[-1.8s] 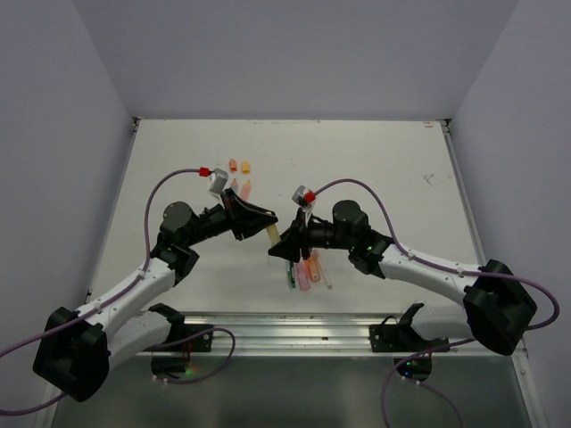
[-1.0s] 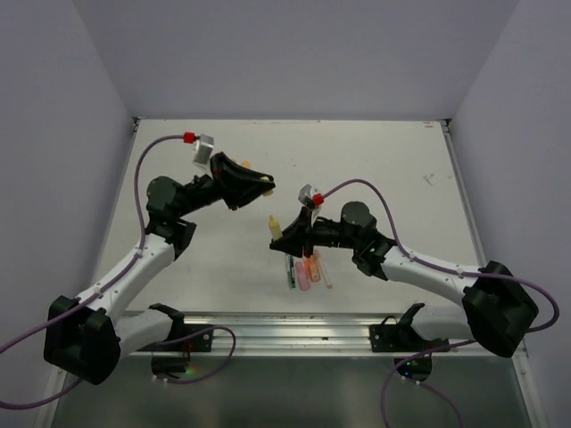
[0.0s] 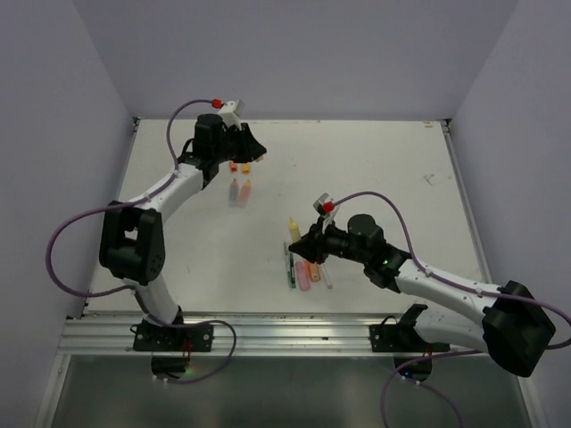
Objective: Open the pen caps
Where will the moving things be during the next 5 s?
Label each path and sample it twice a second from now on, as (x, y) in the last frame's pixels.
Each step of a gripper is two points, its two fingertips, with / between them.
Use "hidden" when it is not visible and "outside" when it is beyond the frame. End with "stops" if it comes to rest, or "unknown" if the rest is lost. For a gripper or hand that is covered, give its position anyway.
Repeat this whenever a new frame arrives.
yellow highlighter body: (295, 232) (294, 235) (294, 235) (294, 235) (301, 230) (310, 221) (311, 220) (306, 216) (267, 200) (255, 192) (257, 192)
yellow highlighter cap: (260, 156) (258, 168) (258, 166) (258, 166) hidden hidden hidden (258, 166) hidden hidden hidden
robot's left gripper: (260, 150)/(265, 150) (258, 166)/(263, 166) (257, 166)/(263, 165) (254, 164)/(267, 163) (255, 140)/(280, 139) (285, 206)/(310, 208) (299, 216)/(313, 218) (302, 216)/(308, 217) (263, 191)/(270, 192) (253, 187)/(260, 188) (253, 187)/(263, 189)
robot's right gripper: (290, 247)/(292, 244) (290, 250)/(293, 248) (290, 251)/(292, 248) (290, 251)/(293, 248) (295, 239)/(298, 237) (300, 233)/(304, 231) (300, 232)/(304, 230) (297, 234)/(308, 228) (294, 234)/(318, 224) stops

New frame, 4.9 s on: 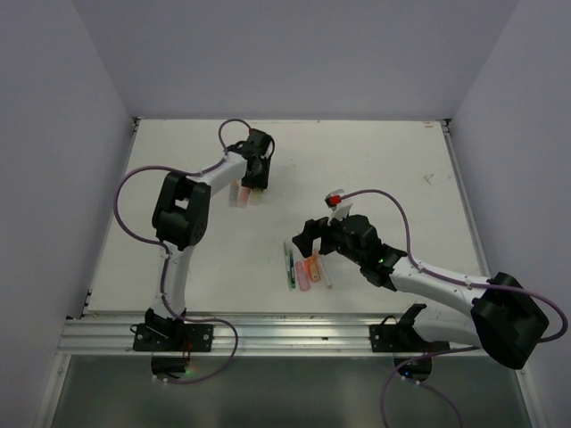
thin white pen: (324, 272) (324, 272) (324, 272) (324, 272) (326, 272) (324, 265) (310, 235) (305, 239) (303, 238) (303, 235) (301, 223)
small peach pen cap: (316, 254) (316, 254) hidden hidden hidden hidden (305, 220) hidden hidden hidden hidden
robot's left gripper: (254, 187)/(262, 188) (244, 178)/(268, 179) (198, 177)/(231, 173) (203, 207)/(234, 206) (213, 210)/(242, 210) (237, 214)/(262, 214) (283, 220)/(302, 222) (295, 219)/(308, 220) (301, 216)/(302, 216) (302, 213)/(303, 213) (298, 194)/(298, 194)
robot's right gripper: (293, 238)/(318, 228) (298, 239)/(323, 229) (310, 252)/(325, 246) (318, 260)/(327, 257) (320, 267)/(327, 265) (324, 259)/(327, 258) (305, 236)/(307, 235) (299, 235)/(302, 233) (297, 237)/(303, 234) (294, 240)/(296, 238) (291, 227)/(294, 225)

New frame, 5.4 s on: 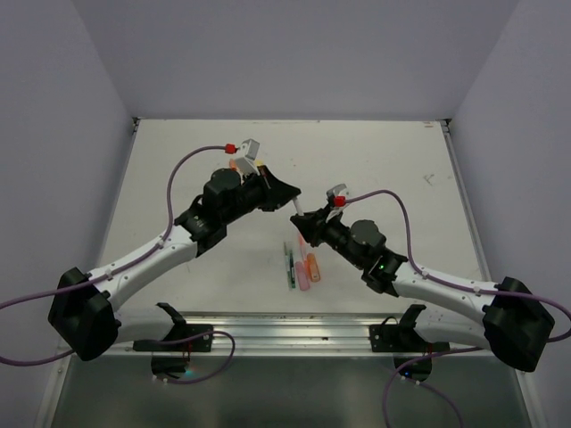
thin white pen: (301, 214) (302, 239) (306, 244) (309, 241) (308, 241) (308, 240) (312, 230) (315, 221) (312, 220) (293, 205) (281, 196)
robot's left gripper: (294, 185)/(295, 185) (220, 109)/(220, 108) (258, 121)/(258, 121) (270, 164)/(271, 165) (268, 169)/(274, 170) (263, 167)/(277, 169) (272, 160)/(297, 160) (295, 214)/(314, 213) (308, 215)/(315, 214) (305, 202)/(307, 202) (270, 182)/(273, 183)
robot's right gripper: (292, 220)/(294, 218) (300, 259)/(303, 256) (304, 251)/(306, 249) (307, 248)/(309, 247) (305, 250)/(308, 249) (305, 249)/(308, 247) (310, 234)/(313, 232) (309, 226)/(312, 225) (306, 225)/(309, 224) (297, 232)/(319, 224) (297, 233)/(323, 224)

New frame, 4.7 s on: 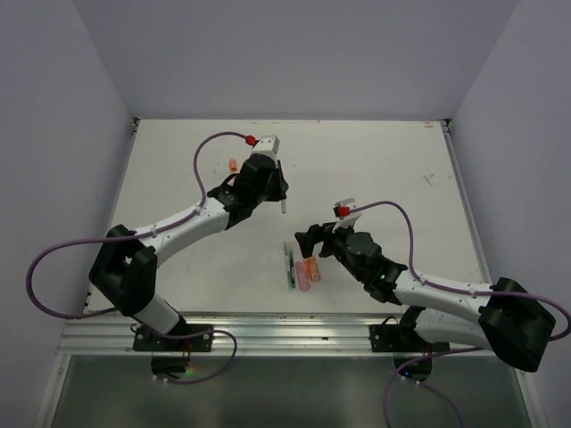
thin white pen: (284, 197) (279, 196) (274, 194) (269, 193) stops
dark green pen: (292, 269) (292, 269) (292, 269) (292, 269) (292, 269) (292, 269) (292, 269) (290, 269) (289, 262) (290, 251) (288, 247)
clear pen cap: (291, 249) (291, 249) (291, 249) (291, 249) hidden hidden hidden hidden hidden hidden (283, 222)
thin grey-green pen: (287, 265) (287, 265) (287, 265) (287, 265) (287, 265) (287, 265) (281, 265) (272, 266) stops
robot's left gripper: (284, 186)/(287, 186) (266, 184)/(269, 185) (268, 186)/(271, 187) (263, 185)/(277, 187) (227, 163)/(259, 163) (206, 208)/(237, 207) (216, 218)/(245, 218) (224, 223)/(252, 222) (232, 230)/(258, 229) (256, 215)/(275, 216) (278, 220)/(291, 222)
robot's right gripper: (296, 233)/(322, 224) (298, 233)/(325, 224) (298, 234)/(325, 226) (297, 236)/(323, 226) (285, 237)/(303, 230) (285, 260)/(291, 257) (285, 265)/(289, 263) (286, 265)/(291, 262) (288, 261)/(290, 261) (287, 242)/(288, 242) (285, 240)/(286, 239)

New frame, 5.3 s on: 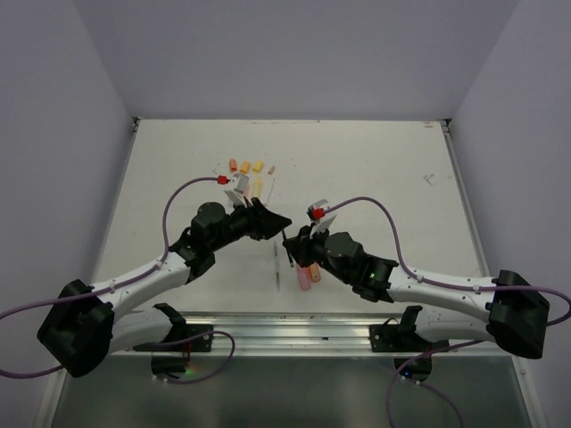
dark green pen: (287, 248) (287, 247) (288, 242) (290, 235) (293, 247) (301, 243) (303, 243) (306, 240) (308, 237) (310, 234) (312, 232)
clear pen cap: (282, 222) (282, 222) (282, 217) (276, 195) (239, 125) hidden (281, 170) stops
robot's left gripper: (282, 219)/(290, 220) (287, 220)/(288, 220) (287, 217)/(288, 218) (284, 197)/(286, 197) (249, 122)/(252, 121) (279, 155)/(282, 155) (283, 165)/(285, 165) (284, 169)/(287, 170) (280, 167)/(290, 168) (274, 144)/(297, 144) (288, 200)/(308, 200)
robot's right gripper: (284, 241)/(286, 241) (282, 243)/(288, 239) (283, 244)/(284, 243) (282, 233)/(284, 232) (288, 250)/(290, 249) (296, 245)/(298, 244) (299, 245)/(301, 244) (303, 243)/(305, 243) (304, 242)/(305, 241) (305, 236)/(307, 235) (307, 234)/(309, 234)

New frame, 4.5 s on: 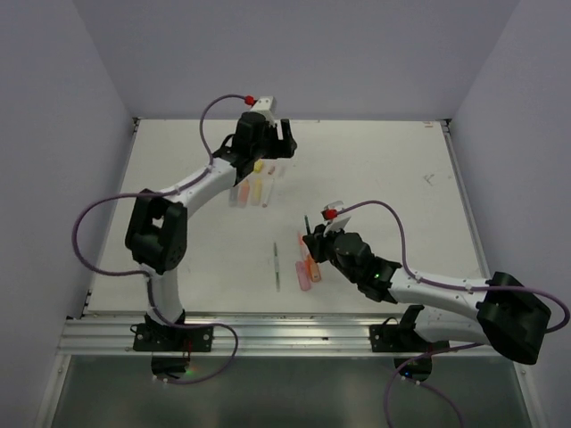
dark green pen: (310, 234) (312, 232) (312, 232) (312, 232) (305, 224) (291, 209) (278, 195) stops
robot's left gripper: (274, 146)/(296, 146) (287, 198)/(308, 198) (299, 214)/(314, 214) (309, 223)/(315, 223) (311, 221)/(313, 221) (285, 190)/(287, 190) (282, 184)/(284, 185) (278, 187)/(281, 188) (277, 184)/(285, 186) (275, 177)/(285, 178) (232, 164)/(261, 163)
robot's right gripper: (304, 236)/(306, 235) (307, 234)/(308, 233) (307, 236)/(309, 235) (307, 236)/(309, 235) (300, 238)/(315, 233) (296, 239)/(324, 232) (299, 236)/(327, 230) (300, 237)/(328, 231) (301, 237)/(329, 231) (299, 240)/(326, 232) (274, 251)/(298, 240)

